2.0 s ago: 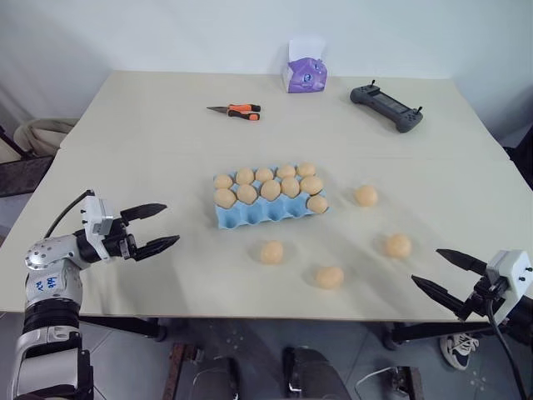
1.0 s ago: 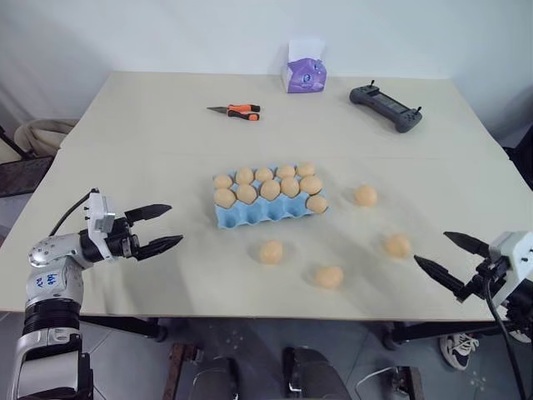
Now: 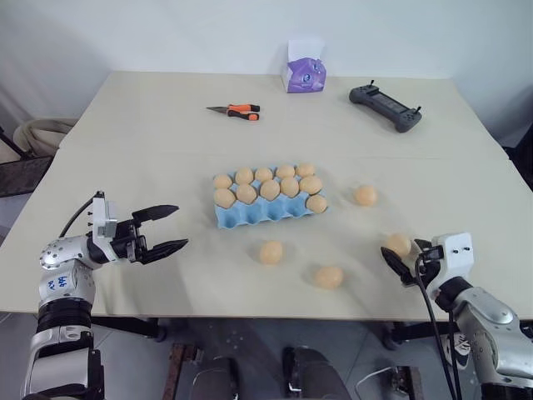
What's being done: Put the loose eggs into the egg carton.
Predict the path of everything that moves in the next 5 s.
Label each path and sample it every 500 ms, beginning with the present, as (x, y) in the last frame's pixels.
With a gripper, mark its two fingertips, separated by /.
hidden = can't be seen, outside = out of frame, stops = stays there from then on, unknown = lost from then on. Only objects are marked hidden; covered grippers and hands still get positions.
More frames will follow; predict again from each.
brown egg: (398, 246) (403, 235) (333, 191) (291, 191) (291, 201) (292, 203) stops
brown egg: (330, 277) (329, 277) (328, 277) (327, 275) (325, 274) (327, 275) (329, 275) (329, 275) (330, 273) (329, 256) (313, 200)
left gripper: (179, 208)/(189, 240) (178, 206)/(189, 239) (179, 203)/(190, 236) (174, 204)/(187, 238) (172, 201)/(186, 233) stops
right gripper: (381, 247)/(414, 239) (386, 235)/(414, 234) (318, 195)/(342, 186) (278, 197)/(301, 185) (271, 204)/(297, 179) (312, 229)/(332, 199) (350, 255)/(365, 219) (344, 287)/(355, 247) (321, 286)/(332, 254) (316, 265)/(325, 244) (301, 207)/(314, 190)

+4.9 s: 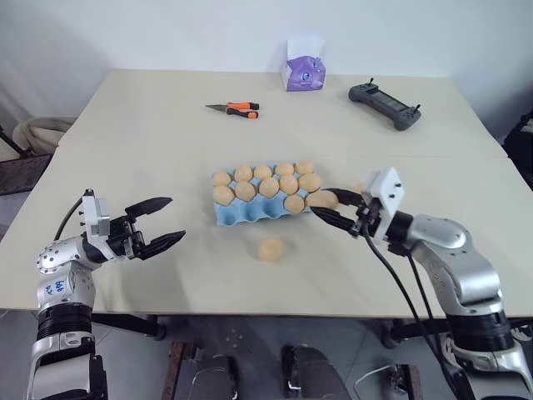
brown egg: (321, 201) (280, 198) (270, 203) (266, 206) (266, 206) (266, 206) (268, 206) (270, 206) (271, 206) (267, 206) (266, 206)
brown egg: (365, 193) (362, 193) (359, 191) (358, 191) (358, 191) (359, 191) (361, 192) (362, 193) (364, 192) (361, 190) (320, 194)
left gripper: (172, 199)/(186, 232) (173, 200)/(187, 233) (171, 199)/(185, 233) (172, 198)/(186, 232) (176, 195)/(190, 228) (180, 193)/(193, 227) (183, 190)/(195, 225) (185, 189)/(197, 225) (180, 194)/(194, 229) (178, 195)/(193, 229) (175, 197)/(191, 231)
right gripper: (310, 208)/(321, 190) (268, 203)/(282, 188) (256, 208)/(274, 183) (277, 205)/(298, 179) (341, 193)/(370, 174) (371, 195)/(404, 180) (386, 212)/(420, 196) (384, 214)/(419, 199) (349, 190)/(380, 180) (345, 187)/(371, 182) (306, 194)/(330, 187)

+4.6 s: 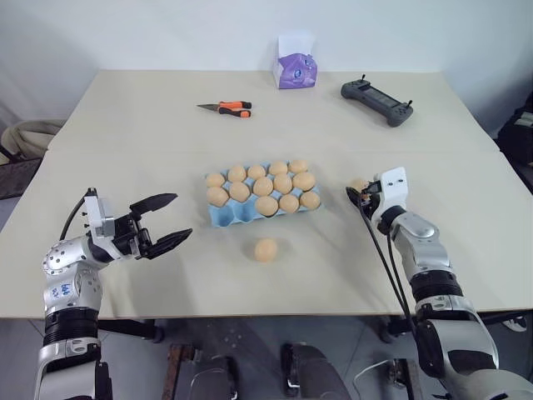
brown egg: (360, 189) (309, 195) (259, 201) (242, 208) (245, 210) (246, 210) (249, 209) stops
brown egg: (266, 250) (265, 250) (265, 251) (265, 251) (267, 251) (267, 251) (270, 250) (272, 250) (270, 248) (266, 233) (224, 203)
left gripper: (177, 195)/(192, 229) (175, 197)/(191, 232) (173, 200)/(190, 234) (171, 202)/(188, 237) (161, 205)/(180, 239) (154, 218)/(173, 251) (204, 208)/(220, 250) (257, 225)/(275, 258) (267, 235)/(280, 259) (261, 226)/(276, 244) (219, 200)/(235, 212)
right gripper: (346, 187)/(371, 182) (296, 196)/(320, 188) (246, 205)/(269, 194) (221, 215)/(242, 189) (271, 207)/(291, 175) (349, 256)/(358, 219) (373, 257)/(386, 222) (371, 254)/(387, 220) (371, 252)/(389, 219) (371, 252)/(389, 219) (369, 248)/(387, 216)

